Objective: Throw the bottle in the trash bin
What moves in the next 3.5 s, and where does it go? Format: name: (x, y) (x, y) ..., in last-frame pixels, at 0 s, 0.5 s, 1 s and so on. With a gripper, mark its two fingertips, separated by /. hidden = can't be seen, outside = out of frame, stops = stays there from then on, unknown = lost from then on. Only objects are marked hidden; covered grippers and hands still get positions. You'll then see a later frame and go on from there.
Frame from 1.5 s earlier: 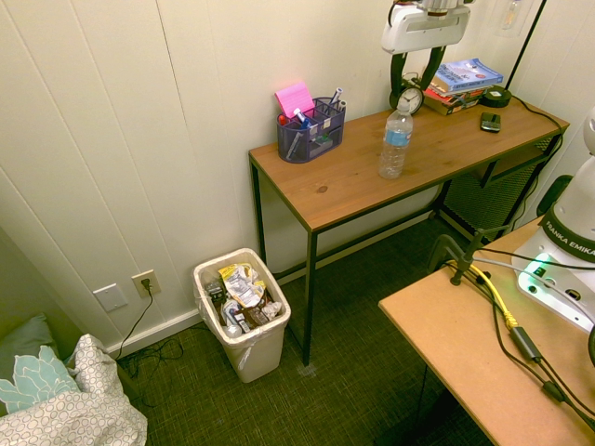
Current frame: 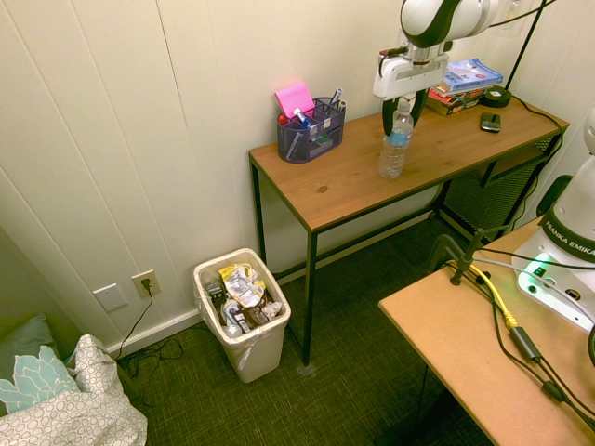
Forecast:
clear plastic water bottle with blue label: (396, 141) (398, 140) (398, 139) (380, 144) (330, 159) (275, 201) (244, 219) (238, 221)
robot gripper: (388, 136)/(412, 128) (392, 135)/(413, 125) (395, 134)/(413, 121) (377, 139)/(395, 124) (326, 154)/(342, 136) (269, 196)/(284, 177) (236, 214)/(251, 196) (227, 211)/(247, 197)

